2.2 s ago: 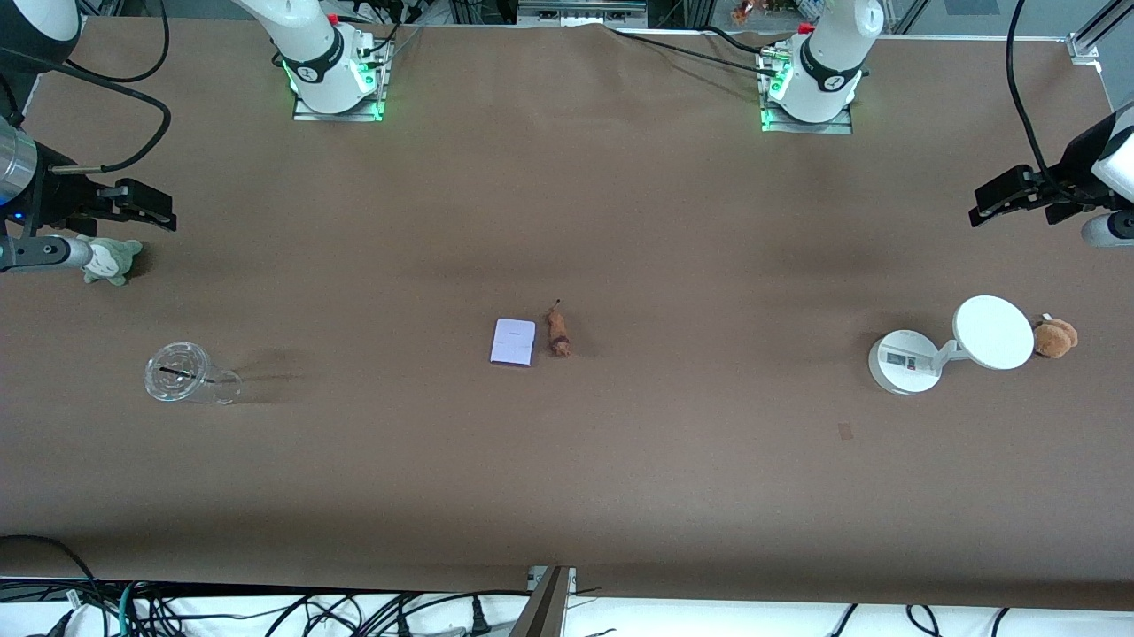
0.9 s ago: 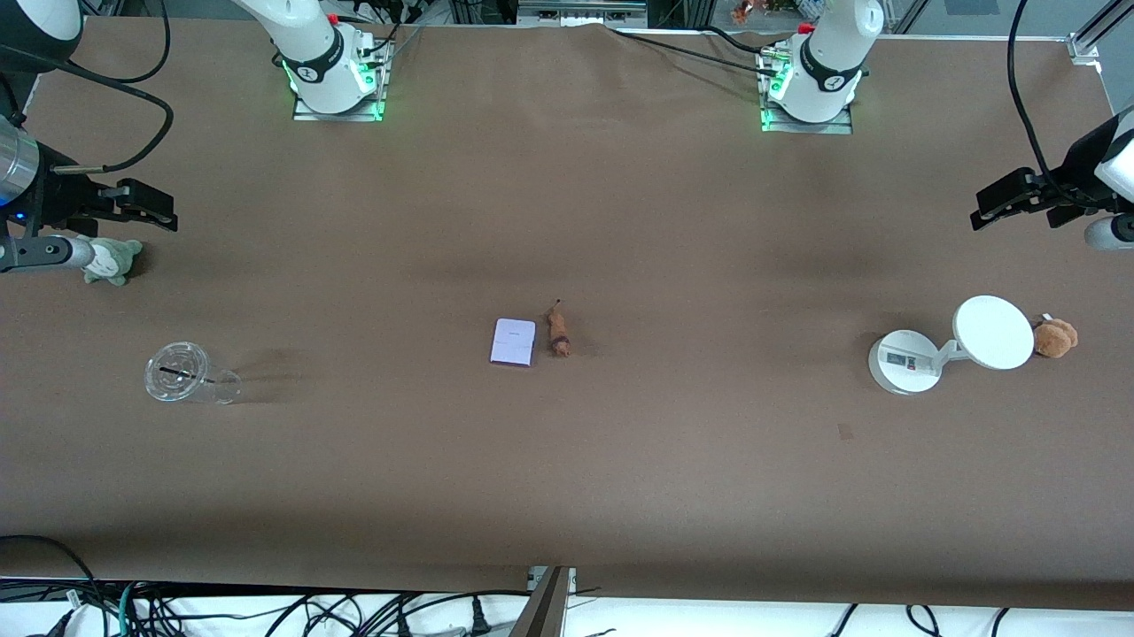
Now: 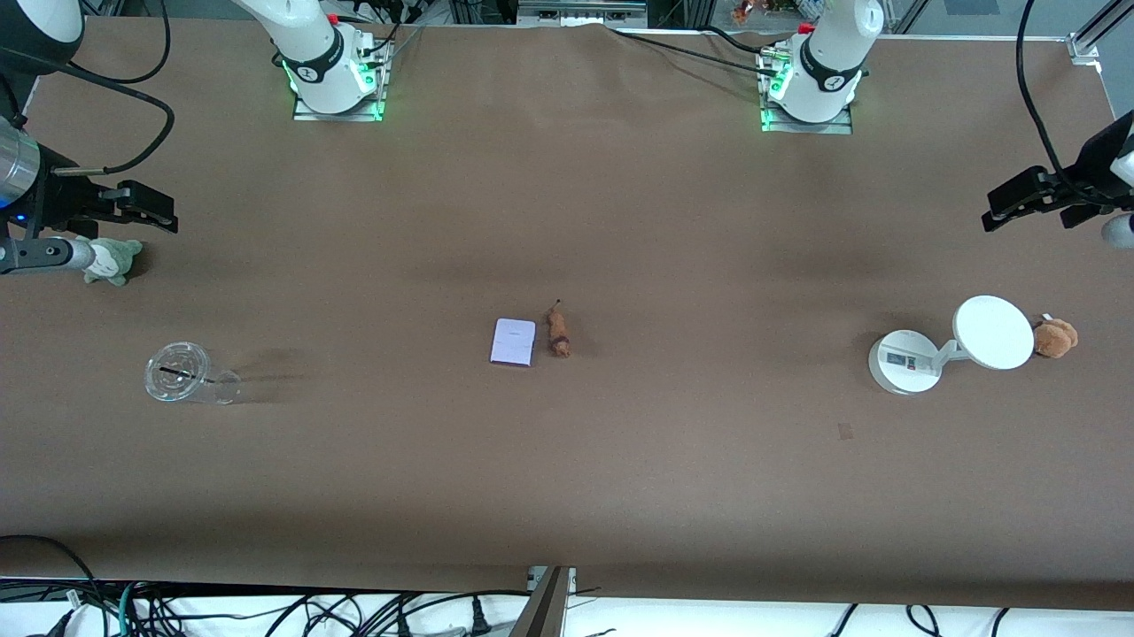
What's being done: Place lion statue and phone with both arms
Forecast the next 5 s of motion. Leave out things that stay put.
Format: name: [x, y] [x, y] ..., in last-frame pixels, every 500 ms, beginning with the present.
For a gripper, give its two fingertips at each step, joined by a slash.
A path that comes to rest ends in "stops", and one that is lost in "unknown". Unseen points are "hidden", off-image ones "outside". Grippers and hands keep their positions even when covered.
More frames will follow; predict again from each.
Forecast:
robot's left gripper: [987, 224]/[1060, 220] [993, 220]/[1068, 218] [979, 230]/[1053, 228] [957, 237]/[1027, 237] [777, 265]/[837, 252] [632, 330]/[679, 314] [555, 334]/[600, 319] [533, 332]/[578, 317] [532, 331]/[576, 319] [542, 331]/[558, 327] [562, 334]/[579, 331]
robot's right gripper: [100, 233]/[173, 228] [105, 238]/[176, 233] [103, 240]/[175, 235] [105, 243]/[176, 238] [110, 252]/[181, 248] [125, 295]/[190, 293] [182, 339]/[242, 335] [262, 363]/[318, 358] [297, 369]/[351, 364] [317, 370]/[369, 366] [324, 371]/[375, 367]

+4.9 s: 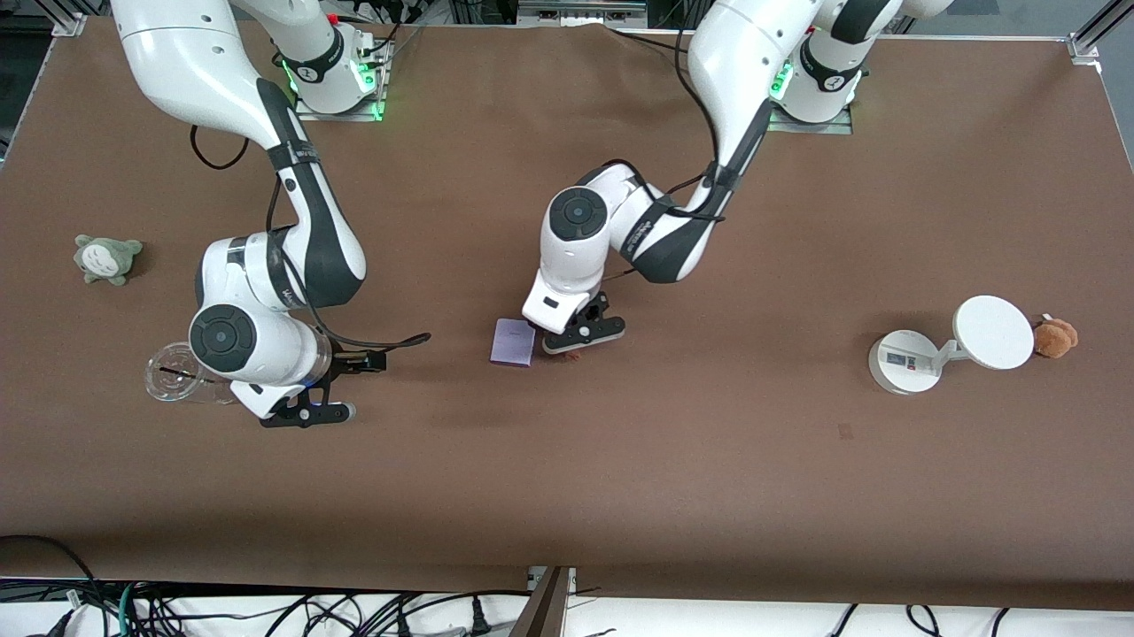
brown lion statue: [565, 334] [679, 348] [801, 360] [831, 372] stops
lavender folded phone: [514, 341] [514, 341] [514, 341] [514, 341] [514, 341] [514, 341] [480, 357] [394, 388] [322, 391] [294, 386] [292, 386]
robot's left gripper: [553, 331]/[570, 327] [688, 354]/[708, 354] [811, 352]/[829, 355] [827, 363]/[844, 368] [827, 373]/[844, 377] [822, 375]/[841, 377] [810, 372]/[858, 378] [831, 340]/[885, 348] [918, 249]/[986, 259] [960, 202]/[1035, 205] [995, 171]/[1071, 169]
robot's right gripper: [323, 370]/[374, 367] [336, 369]/[387, 365] [420, 354]/[469, 358] [488, 340]/[534, 349] [489, 344]/[534, 352] [496, 344]/[538, 351] [473, 365]/[512, 369] [361, 397]/[403, 396] [299, 398]/[341, 396] [274, 391]/[315, 389] [274, 394]/[314, 391]

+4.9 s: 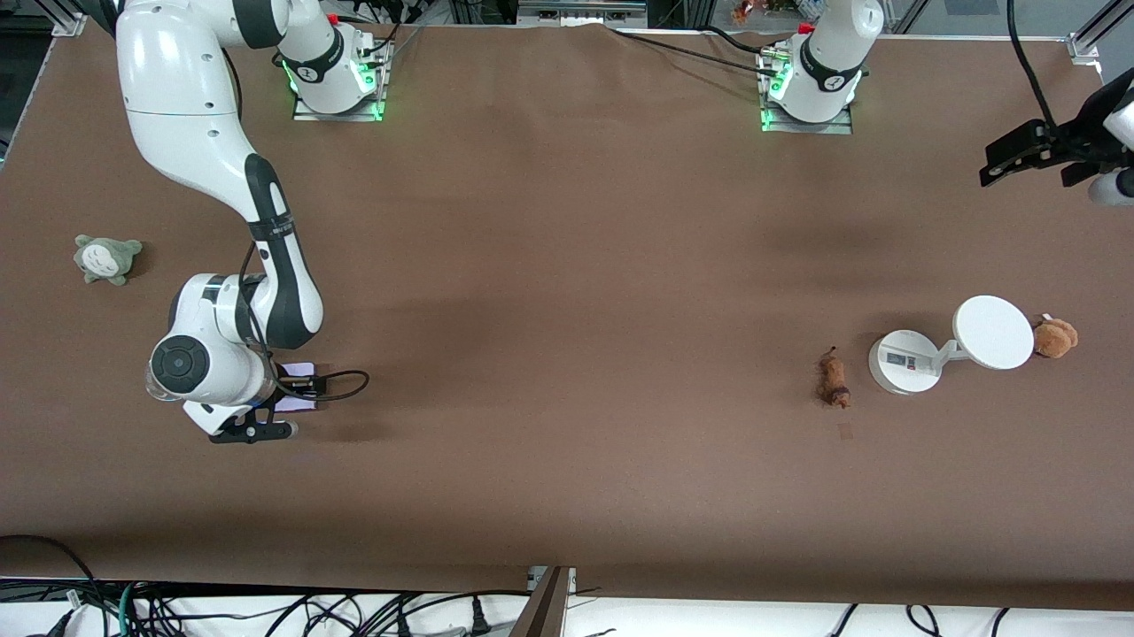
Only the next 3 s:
robot's left gripper: [985, 179]/[1060, 179] [998, 173]/[1072, 169] [997, 198]/[1071, 194] [969, 223]/[1041, 221] [971, 226]/[1044, 225] [959, 207]/[1035, 210] [958, 208]/[1033, 209]
robot's right gripper: [275, 393]/[316, 390] [267, 393]/[307, 391] [257, 400]/[305, 397] [225, 394]/[279, 390] [173, 348]/[235, 342] [130, 254]/[197, 247] [133, 214]/[205, 202]

